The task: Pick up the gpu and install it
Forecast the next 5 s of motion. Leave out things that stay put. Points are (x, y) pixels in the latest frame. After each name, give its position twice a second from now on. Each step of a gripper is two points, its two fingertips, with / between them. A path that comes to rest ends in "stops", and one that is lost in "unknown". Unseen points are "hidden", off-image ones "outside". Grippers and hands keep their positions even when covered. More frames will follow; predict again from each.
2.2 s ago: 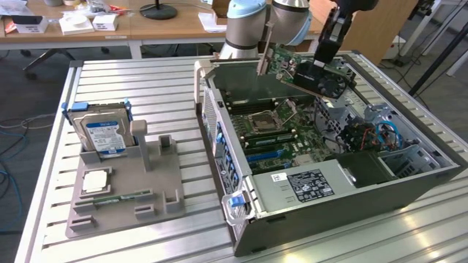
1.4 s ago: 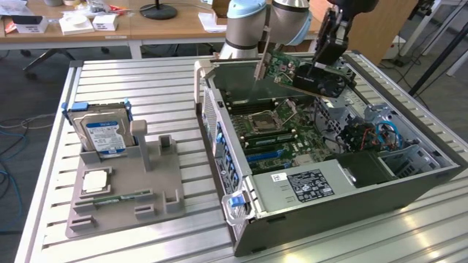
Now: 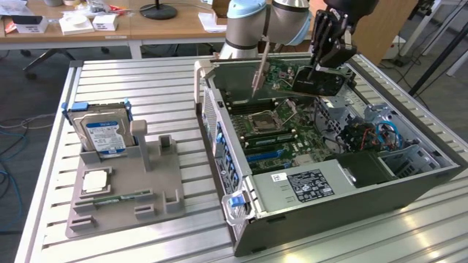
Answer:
graphics card: (298, 76) (298, 77) (298, 78) (298, 79) (298, 79) (299, 80) (299, 82) (298, 85) (296, 88) (294, 92) (292, 95)
gripper: (311, 74)/(313, 79) (310, 75)/(313, 80) (310, 76)/(313, 81) (309, 76)/(313, 81) (309, 76)/(313, 81) (312, 77)/(316, 82) (311, 78)/(315, 83) (310, 81)/(314, 86) (308, 84)/(312, 90) (306, 88)/(310, 93) (304, 92)/(308, 97)

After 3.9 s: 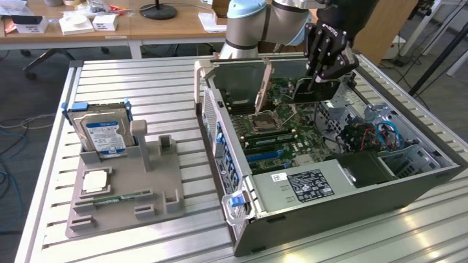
graphics card: (296, 88) (294, 91) (292, 94) (290, 98) (288, 101) (287, 104) (285, 107) (284, 110) (283, 112) (282, 114) (281, 116)
gripper: (309, 84)/(312, 89) (306, 87)/(310, 93) (304, 91)/(308, 96) (303, 94)/(306, 99) (301, 96)/(304, 102) (299, 99)/(303, 105) (298, 102)/(301, 108) (296, 105)/(300, 111) (295, 107)/(298, 113) (294, 109)/(298, 115) (293, 111)/(297, 116)

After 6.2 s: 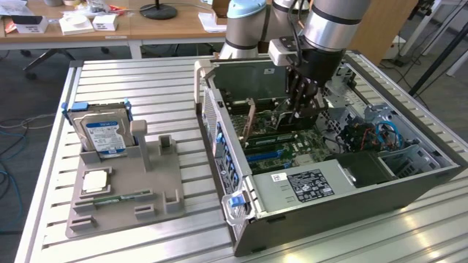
graphics card: (278, 121) (278, 123) (278, 124) (278, 126) (279, 127) (277, 128) (276, 129) (275, 130) (274, 132) (273, 134) (272, 135)
gripper: (290, 117)/(293, 122) (289, 118)/(292, 124) (289, 119)/(292, 124) (290, 121)/(293, 126) (291, 122)/(294, 128) (289, 122)/(293, 128) (287, 123)/(290, 128) (286, 125)/(289, 130) (285, 127)/(288, 133) (284, 130)/(287, 135) (284, 131)/(287, 137)

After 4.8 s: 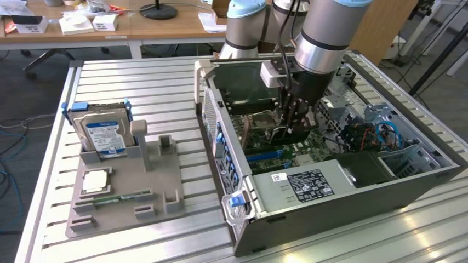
graphics card: (273, 135) (271, 136) (270, 137) (270, 138) (269, 139) (268, 140) (267, 140) stops
gripper: (284, 131)/(287, 136) (283, 131)/(286, 137) (282, 131)/(284, 137) (281, 133)/(284, 139) (280, 135)/(283, 140) (279, 135)/(282, 141) (277, 136)/(280, 141) stops

